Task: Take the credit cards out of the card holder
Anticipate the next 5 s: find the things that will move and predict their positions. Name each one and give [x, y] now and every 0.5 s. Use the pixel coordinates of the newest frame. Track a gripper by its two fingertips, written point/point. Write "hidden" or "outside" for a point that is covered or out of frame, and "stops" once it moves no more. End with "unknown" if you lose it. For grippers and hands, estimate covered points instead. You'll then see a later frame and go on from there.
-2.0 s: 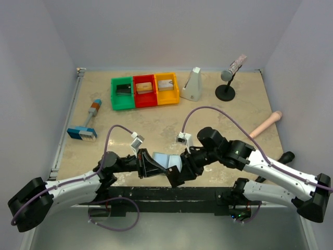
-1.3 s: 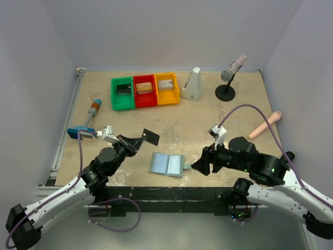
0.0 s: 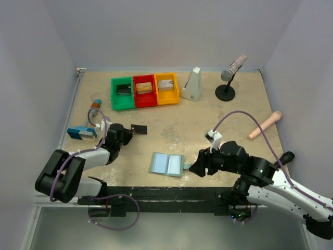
robot's left gripper: [132, 131]/[132, 131] [130, 135]/[133, 132] [128, 134]/[132, 129] [136, 159]/[143, 156] [133, 160]/[145, 155] [143, 165]/[154, 164] [152, 162]/[161, 162] [152, 165]/[162, 164] [153, 166]/[163, 166] [152, 162]/[162, 162] [154, 165]/[164, 165]
robot's right gripper: [189, 169]/[197, 164] [189, 169]/[197, 165] [187, 169]/[197, 165] [187, 172]/[198, 170] [187, 169]/[195, 168] [189, 167]/[189, 167] stops

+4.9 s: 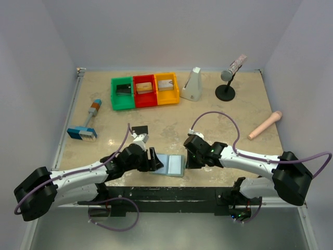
robot's left gripper: [153, 165]/[163, 165] [154, 165]/[164, 166] [159, 166]/[168, 167] [163, 165]/[172, 166] [175, 166]/[184, 169] [161, 157]/[171, 160] [154, 161]/[164, 162] [154, 160]/[162, 161] [156, 161]/[157, 161] [158, 161]/[158, 161] [156, 165]/[156, 165]
robot's right gripper: [187, 167]/[187, 167] [187, 167]/[187, 167] [186, 167]/[186, 167] [186, 168]/[186, 168] [186, 168]/[186, 168] [186, 168]/[186, 168] [190, 170]/[190, 170] [190, 160]/[193, 160] [166, 164]/[168, 164] [164, 165]/[167, 165] [166, 168]/[170, 168]

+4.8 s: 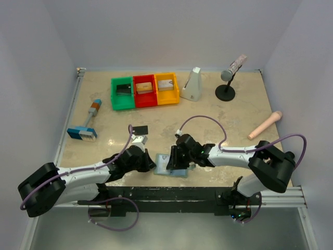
robot's left gripper: [155, 165]/[155, 165] [156, 164]/[156, 164] [157, 162]/[157, 162] [158, 163]/[158, 163] [158, 161]/[158, 161] [158, 162]/[158, 162] [159, 164]/[159, 164] [160, 164]/[160, 164] stops

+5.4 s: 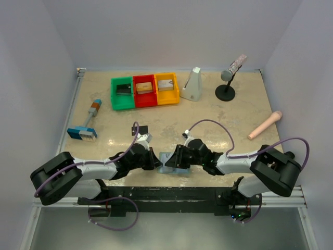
silver credit card: [168, 162] [168, 162] [169, 162] [172, 163] [175, 163] [181, 161] [185, 156] [180, 169] [178, 178] [175, 171] [172, 165]
robot's left gripper: [162, 164]/[162, 164] [162, 164]/[162, 164] [161, 164]/[161, 164] [161, 164]/[161, 164] [161, 164]/[161, 164] [161, 164]/[161, 164] [157, 159]/[166, 160] [161, 152]/[167, 158] [169, 163]/[170, 170] [167, 162]/[169, 170] [170, 162]/[171, 167]
robot's right gripper: [165, 164]/[168, 165] [166, 164]/[169, 165] [168, 165]/[171, 165] [171, 164]/[172, 165] [173, 165]/[173, 165] [180, 164]/[180, 164] [187, 158]/[187, 158] [182, 172]/[182, 172] [181, 181]/[181, 181] [179, 169]/[179, 169] [175, 168]/[175, 168]

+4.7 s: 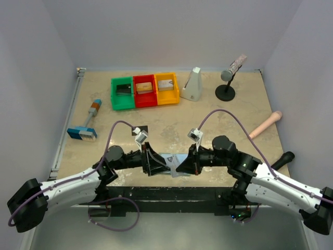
silver credit card: [173, 166] [171, 165] [171, 170] [172, 176] [173, 182] [174, 184] [174, 183] [174, 179] [174, 166] [171, 152] [171, 149]
robot's left gripper: [168, 162]/[170, 168] [170, 163]/[171, 164] [170, 167]/[170, 167] [172, 181]/[172, 181] [173, 183]/[173, 183] [173, 183]/[173, 183] [173, 181]/[173, 181] [173, 177]/[173, 182] [157, 154]/[163, 161] [158, 151]/[163, 156] [160, 149]/[163, 154]
robot's right gripper: [177, 169]/[177, 169] [174, 168]/[174, 168] [178, 168]/[183, 160] [187, 174]/[191, 164] [183, 176]/[186, 167] [176, 173]/[178, 167] [175, 177]/[176, 172] [175, 177]/[175, 177] [178, 162]/[178, 162] [178, 147]/[178, 147] [177, 146]/[177, 146]

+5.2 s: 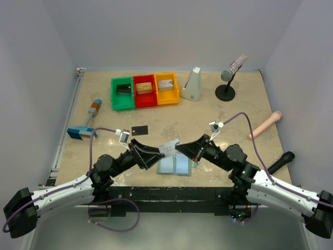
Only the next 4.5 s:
silver credit card: [170, 148] [170, 148] [169, 148] [171, 140] [168, 134] [166, 131] [168, 128] [170, 129] [170, 131] [172, 132]
robot's left gripper: [161, 149]/[164, 154] [162, 150]/[163, 151] [163, 151]/[163, 151] [164, 138]/[164, 138] [164, 135]/[164, 135] [165, 130]/[165, 130] [166, 126]/[166, 126] [166, 128]/[166, 128] [163, 130]/[165, 130] [161, 131]/[164, 130]
robot's right gripper: [176, 146]/[176, 146] [175, 147]/[175, 147] [175, 149]/[177, 147] [191, 149]/[201, 146] [194, 162]/[206, 159] [194, 166]/[206, 162] stops

